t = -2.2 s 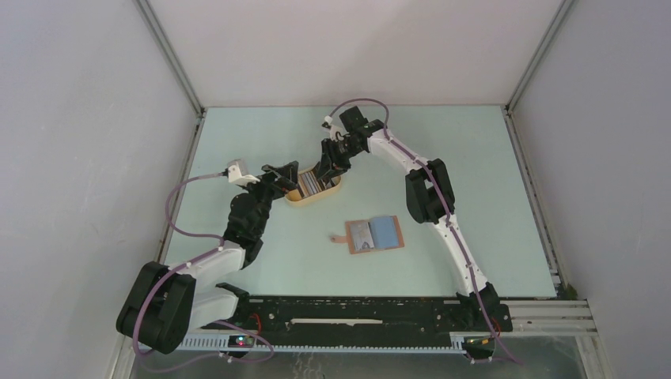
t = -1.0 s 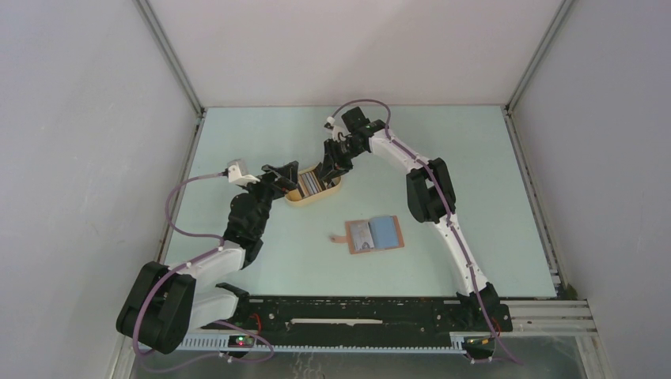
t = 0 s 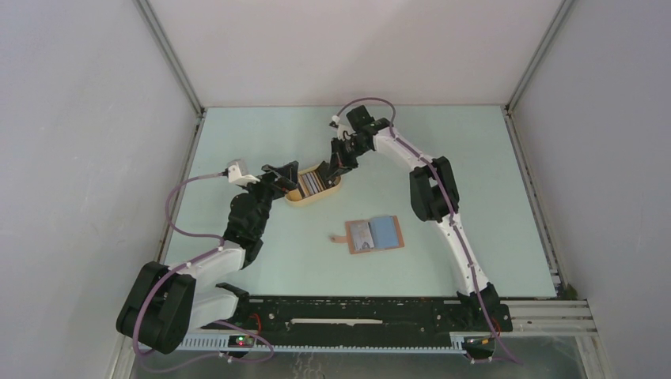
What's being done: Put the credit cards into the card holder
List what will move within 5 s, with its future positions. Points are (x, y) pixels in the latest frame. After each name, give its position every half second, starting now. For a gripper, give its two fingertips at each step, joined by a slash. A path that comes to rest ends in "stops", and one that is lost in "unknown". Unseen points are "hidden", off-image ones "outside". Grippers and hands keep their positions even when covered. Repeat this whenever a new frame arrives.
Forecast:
black credit card: (325, 172) (325, 162) (342, 174) (370, 185) (384, 193) (376, 196) (373, 198) (365, 203) (361, 212) (362, 223) (363, 235)
robot's left gripper: (275, 170)/(295, 162) (275, 172)/(295, 164) (284, 171)/(302, 171) (328, 186)/(338, 198) (357, 198)/(363, 204) (367, 194)/(369, 196) (371, 196)/(371, 196) (364, 199)/(364, 199) (359, 220)/(359, 220) (359, 229)/(359, 229) (359, 237)/(359, 237)
robot's right gripper: (328, 178)/(328, 178) (329, 167)/(329, 167) (346, 176)/(346, 176) (391, 189)/(391, 189) (387, 196)/(387, 196) (380, 201)/(380, 201) (378, 202)/(378, 202) (380, 205)/(380, 201) (391, 200)/(394, 193) (388, 215)/(392, 211) (384, 225)/(387, 222)

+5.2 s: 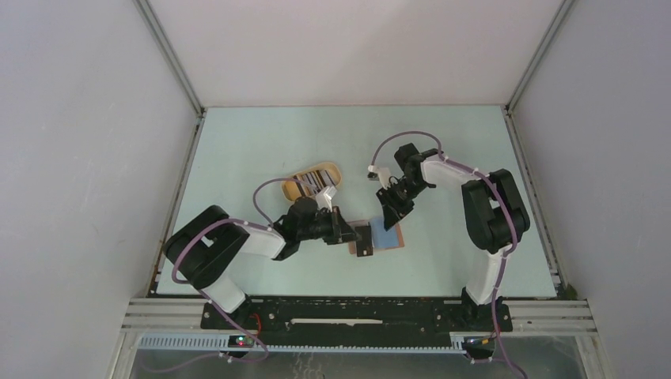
black credit card: (364, 241) (367, 238) (366, 230) (362, 222) (360, 224) (361, 227) (362, 225) (363, 227) (365, 231) stops
robot's left gripper: (360, 237)/(360, 237) (364, 234)/(364, 234) (363, 227)/(363, 227) (358, 219)/(358, 219) (356, 221)/(356, 221) (357, 225)/(357, 225) (358, 222)/(358, 222) (359, 225)/(359, 225) (361, 228)/(361, 228) stops

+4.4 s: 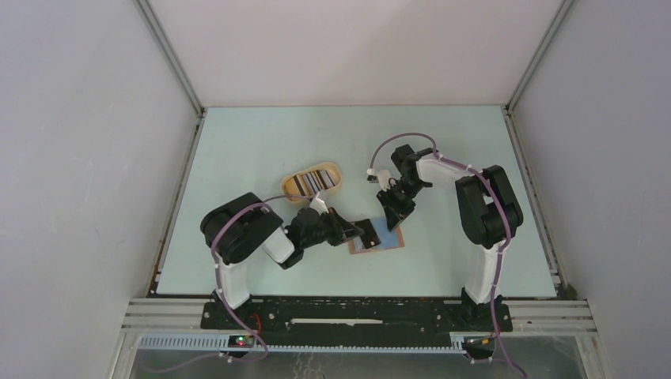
robot's right gripper: (390, 230)/(392, 228) (390, 230)/(392, 228) (389, 230)/(392, 228) (389, 230)/(391, 228) (388, 230)/(391, 228) (382, 223)/(383, 220) (365, 247)/(365, 247) (358, 241)/(358, 241) (364, 241)/(364, 241) (373, 236)/(373, 236) (373, 240)/(373, 240)

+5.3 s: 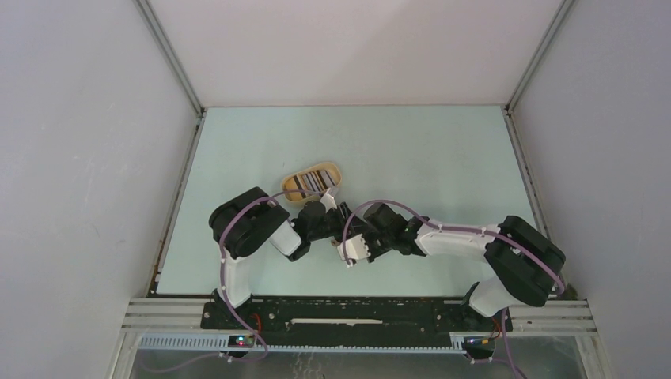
robot's left gripper: (369, 232)/(374, 228) (369, 231)/(374, 228) (367, 228)/(372, 225) (348, 203)/(356, 205) (321, 194)/(342, 201) (320, 202)/(340, 210) stops
robot's right gripper: (369, 241)/(368, 241) (377, 235)/(377, 235) (377, 238)/(377, 237) (384, 234)/(385, 205) (382, 231)/(391, 218) (390, 229)/(398, 224) (390, 229)/(398, 225) (392, 230)/(397, 227) (391, 232)/(394, 230) (393, 228)/(397, 225) (392, 225)/(396, 223)

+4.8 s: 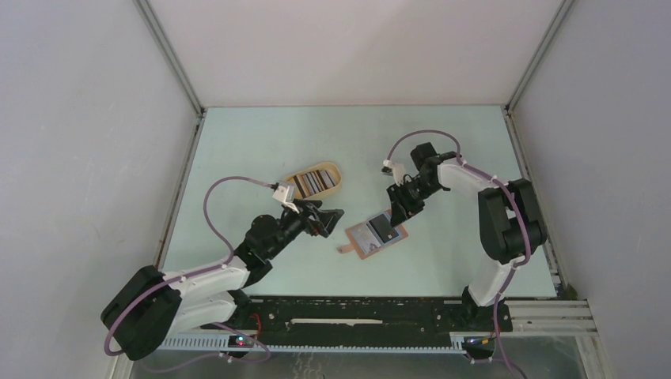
robot's left gripper: (322, 202)/(342, 210) (322, 202)/(342, 210) (322, 202)/(342, 210) (322, 202)/(341, 210) (307, 194)/(330, 199) (286, 183)/(310, 184) (281, 169)/(305, 169) (275, 176)/(297, 175) stops
robot's right gripper: (392, 225)/(397, 222) (392, 226)/(397, 224) (392, 226)/(397, 224) (393, 223)/(397, 220) (390, 201)/(394, 196) (344, 158)/(348, 148) (317, 159)/(325, 154) (313, 170)/(324, 167) (313, 179)/(327, 177) (312, 181)/(325, 179) (308, 183)/(320, 182)

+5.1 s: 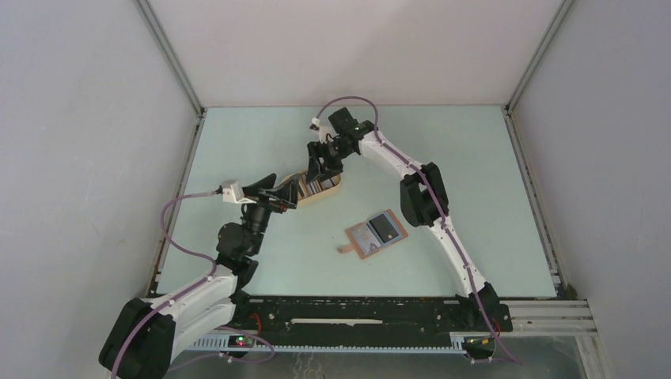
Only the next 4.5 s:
robot's right gripper: (307, 183)/(318, 182) (305, 185)/(315, 186) (305, 186)/(313, 187) (308, 182)/(316, 185) (313, 179)/(320, 181) (318, 178)/(325, 179) (321, 178)/(326, 179) (323, 177)/(328, 178) (326, 175)/(331, 176) (328, 175)/(332, 176)

